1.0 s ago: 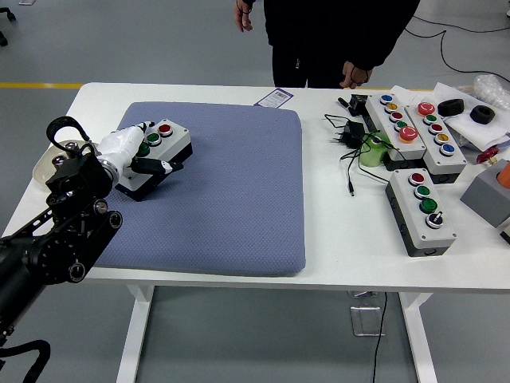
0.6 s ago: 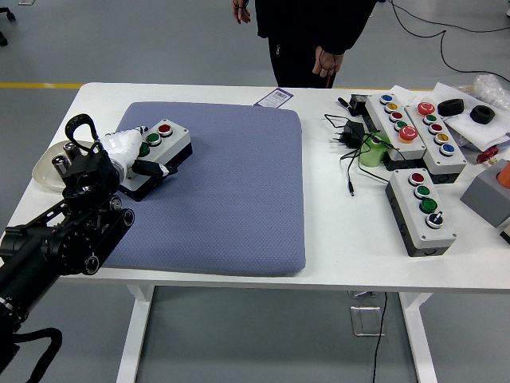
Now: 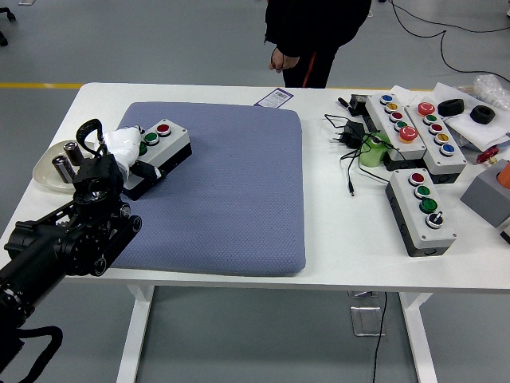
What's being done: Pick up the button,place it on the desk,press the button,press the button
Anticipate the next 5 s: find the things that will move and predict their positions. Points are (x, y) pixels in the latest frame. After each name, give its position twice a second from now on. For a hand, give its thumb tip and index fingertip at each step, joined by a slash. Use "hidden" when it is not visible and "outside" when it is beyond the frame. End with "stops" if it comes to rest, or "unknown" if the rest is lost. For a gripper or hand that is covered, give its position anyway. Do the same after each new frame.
grey four-button control box: (153, 160) (155, 163) (163, 143) (194, 155) (199, 188) (198, 203) stops
white five-fingered robot hand: (163, 174)/(143, 130) (165, 182)/(148, 136) (172, 160)/(153, 114) (196, 178)/(196, 125) (197, 210)/(211, 161) (197, 222)/(216, 176) (228, 184)/(229, 126) (234, 170)/(229, 108) (242, 168)/(234, 126) (231, 206)/(222, 162) (224, 215)/(214, 181)
human hand on the left: outside outside outside outside outside (288, 19)/(280, 19) (262, 37)/(254, 36) (230, 81)/(222, 81) (265, 80)/(257, 84) (284, 64)/(277, 69) outside
human hand on the right: (270, 68)/(277, 72) (266, 72)/(273, 77) (286, 57)/(292, 61) (310, 36)/(316, 40) (352, 62)/(358, 64) (382, 89)/(390, 92) (399, 86)/(409, 91) (359, 86)/(366, 89) (379, 88)/(387, 89) (375, 79)/(383, 85) outside

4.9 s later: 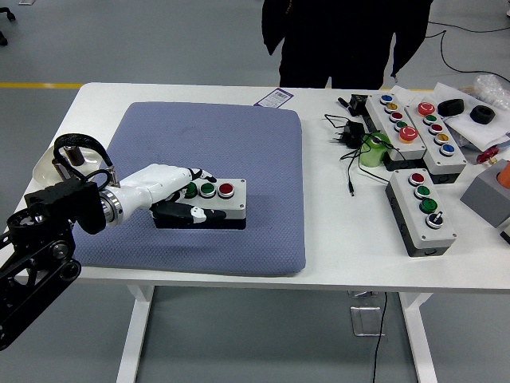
grey four-button control box: (198, 203) (198, 203) (198, 203) (198, 203) (198, 204) (198, 205) (197, 204) (197, 203) (197, 203) (194, 194) (179, 154)
white five-fingered robot hand: (226, 215)/(216, 180) (217, 217)/(205, 186) (220, 222)/(208, 188) (224, 213)/(213, 178) (240, 218)/(230, 181) (238, 227)/(228, 190) (227, 159)/(212, 127) (160, 87)/(148, 67) (86, 68)/(99, 71) (51, 67)/(81, 81) (54, 68)/(84, 82)
human hand on the right: outside outside outside outside outside outside outside outside (350, 39)/(355, 45) (240, 118)/(254, 134) (196, 113)/(212, 142)

